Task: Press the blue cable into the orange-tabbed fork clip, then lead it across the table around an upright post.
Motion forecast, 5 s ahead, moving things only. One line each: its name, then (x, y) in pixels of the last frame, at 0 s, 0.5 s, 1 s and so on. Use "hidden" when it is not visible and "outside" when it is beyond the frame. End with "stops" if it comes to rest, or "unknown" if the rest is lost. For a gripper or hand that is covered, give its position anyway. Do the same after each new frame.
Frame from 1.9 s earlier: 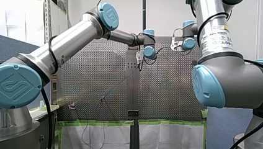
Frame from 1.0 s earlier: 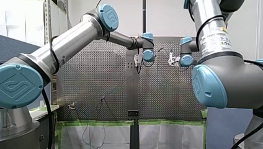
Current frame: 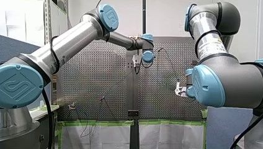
blue cable: (120, 86) (124, 84) (127, 83) (128, 82) (129, 82) stops
robot's right gripper: (189, 92) (193, 98) (196, 104) (199, 109) (200, 114) stops

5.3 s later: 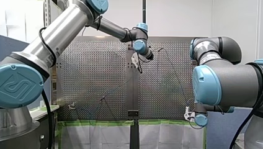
robot's left gripper: (151, 56) (156, 52) (158, 44) (158, 44) (159, 44) (159, 44) (159, 44) (155, 43) (147, 36) (143, 27) (139, 18)

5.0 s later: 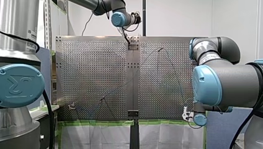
robot's left gripper: (139, 18) (138, 27) (136, 34) (133, 41) (130, 57) (126, 74) (121, 82) (108, 98) stops

